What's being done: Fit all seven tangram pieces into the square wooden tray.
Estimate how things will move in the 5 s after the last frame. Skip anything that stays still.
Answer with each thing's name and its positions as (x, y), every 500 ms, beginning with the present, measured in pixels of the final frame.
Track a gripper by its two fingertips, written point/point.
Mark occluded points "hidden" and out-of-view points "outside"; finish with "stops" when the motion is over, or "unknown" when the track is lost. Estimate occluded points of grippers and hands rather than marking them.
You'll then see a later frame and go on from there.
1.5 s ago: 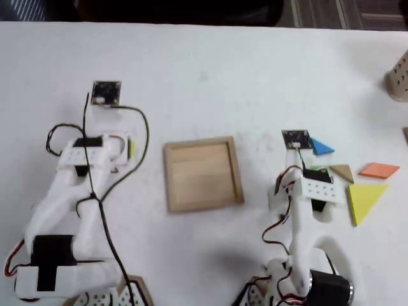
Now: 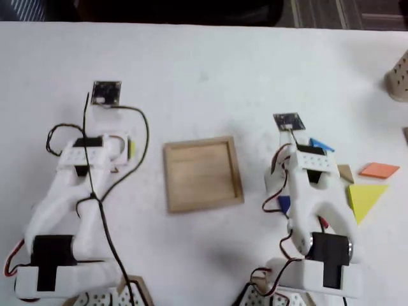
purple triangle: (287, 203) (286, 203) (286, 203) (286, 203) (282, 193) (237, 184) (214, 180) hidden hidden hidden (213, 173)
left gripper: (125, 151)/(131, 150) (125, 151)/(131, 150) (125, 151)/(131, 150) (125, 151)/(131, 150) (125, 151)/(131, 150) (121, 150)/(127, 149) (119, 150)/(125, 149) (117, 149)/(123, 149) (115, 148)/(121, 148) (113, 148)/(119, 147) (138, 168)/(144, 170)
right gripper: (277, 198)/(300, 198) (278, 198)/(298, 198) (279, 198)/(297, 198) (280, 199)/(296, 198) (276, 190)/(292, 189) (232, 184)/(246, 179) (209, 181)/(223, 174) (204, 183)/(219, 175) (200, 193)/(216, 183) (204, 192)/(221, 183) (245, 184)/(263, 181)

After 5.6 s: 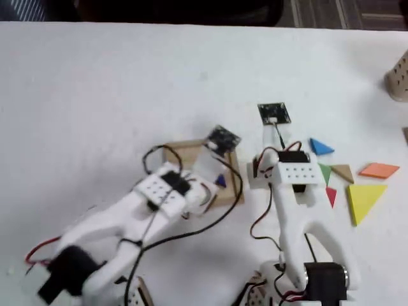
square wooden tray: (203, 175) (203, 175) (206, 171) (207, 168) (208, 165) (209, 164) (209, 164) (208, 163) (209, 162) (214, 154) (219, 147)
purple triangle: (213, 173) hidden hidden (214, 146) (220, 141) (221, 140) (222, 139) (221, 138) (220, 136) (216, 128) (213, 121)
left gripper: (198, 194)/(202, 198) (213, 180)/(217, 184) (213, 164)/(218, 167) (202, 152)/(207, 155) (205, 144)/(210, 146) (203, 140)/(208, 142) (183, 134)/(188, 136) (138, 139)/(144, 140) (134, 137)/(140, 138) (134, 140)/(140, 140) (134, 142)/(140, 142)
right gripper: (261, 180)/(280, 179) (265, 180)/(284, 179) (269, 180)/(288, 180) (270, 180)/(289, 180) (270, 180)/(289, 180) (270, 180)/(289, 180) (266, 180)/(285, 179) (247, 179)/(266, 176) (240, 173)/(258, 169) (241, 152)/(258, 149) (241, 130)/(258, 128)

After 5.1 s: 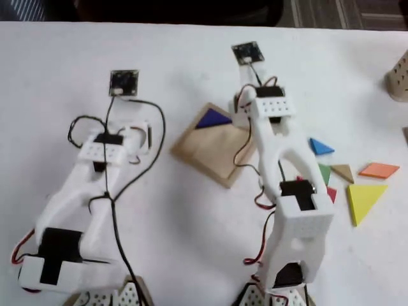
square wooden tray: (220, 145) (220, 145) (220, 145) (219, 149) (216, 157) (213, 165) (211, 170) stops
purple triangle: (212, 119) (212, 119) (212, 119) (209, 123) (202, 134) (195, 145) (191, 151) stops
right gripper: (242, 126)/(258, 124) (240, 137)/(256, 133) (238, 147)/(255, 143) (237, 156)/(254, 152) (237, 162)/(254, 158) (237, 168)/(254, 164) (258, 171)/(275, 170) (313, 170)/(328, 174) (368, 168)/(382, 178) (369, 167)/(383, 178) (380, 166)/(393, 178)

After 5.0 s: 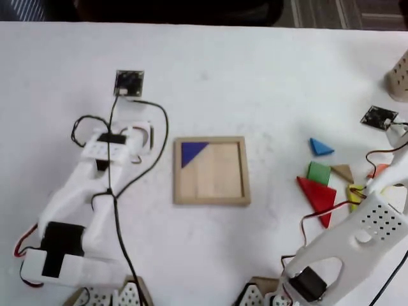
orange parallelogram: (383, 171) (383, 170) (384, 169) (375, 167) (317, 169) (260, 170) (226, 170) (221, 170) (221, 170) (221, 170) hidden
left gripper: (136, 142)/(142, 142) (136, 142)/(142, 142) (136, 142)/(142, 142) (136, 142)/(142, 142) (135, 142)/(141, 142) (135, 142)/(140, 142) (135, 142)/(140, 142) (135, 143)/(140, 143) (168, 168)/(173, 171) (209, 180)/(213, 184) (223, 171)/(227, 175)
right gripper: (380, 166)/(393, 178) (380, 166)/(391, 177) (381, 164)/(389, 174) (370, 162)/(379, 171) (310, 167)/(321, 170) (250, 171)/(263, 169) (217, 175)/(231, 168) (239, 176)/(256, 173) (280, 196)/(298, 197) (294, 199)/(311, 203) (296, 199)/(312, 203)

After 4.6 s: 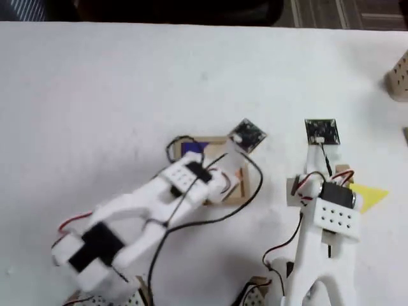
orange parallelogram: (221, 170) hidden hidden hidden hidden (216, 154) (219, 150) hidden hidden (215, 147) (215, 147)
left gripper: (217, 182)/(221, 185) (224, 169)/(228, 173) (219, 182)/(223, 186) (219, 174)/(223, 178) (215, 164)/(219, 168) (213, 158)/(217, 161) (216, 152)/(221, 156) (213, 150)/(217, 154) (193, 148)/(198, 150) (166, 154)/(171, 156) (143, 163)/(149, 165)
right gripper: (296, 199)/(312, 203) (296, 199)/(312, 203) (296, 199)/(312, 203) (296, 199)/(312, 203) (296, 199)/(312, 203) (296, 199)/(312, 203) (296, 199)/(312, 203) (295, 199)/(312, 204) (295, 200)/(312, 204) (300, 199)/(317, 204) (315, 187)/(331, 193)

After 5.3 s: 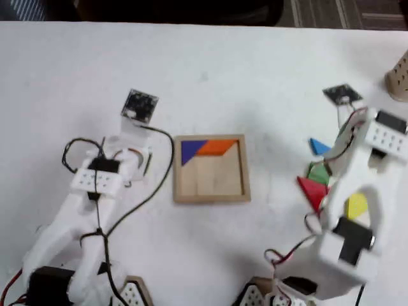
small blue triangle: (321, 148) (321, 148) hidden hidden hidden hidden (286, 163) (262, 171) (237, 179) (213, 187) hidden
left gripper: (138, 161)/(143, 163) (141, 157)/(147, 159) (143, 157)/(149, 158) (143, 157)/(149, 158) (143, 157)/(149, 158) (143, 157)/(149, 158) (143, 157)/(149, 158) (143, 157)/(149, 158) (143, 157)/(149, 158) (143, 157)/(149, 158) (169, 177)/(174, 180)
right gripper: (326, 170)/(342, 175) (316, 152)/(332, 157) (315, 149)/(330, 153) (319, 146)/(331, 150) (325, 137)/(337, 142) (333, 140)/(345, 145) (278, 163)/(291, 162) (266, 169)/(281, 167) (254, 174)/(270, 172) (242, 180)/(259, 177) (263, 195)/(280, 194)

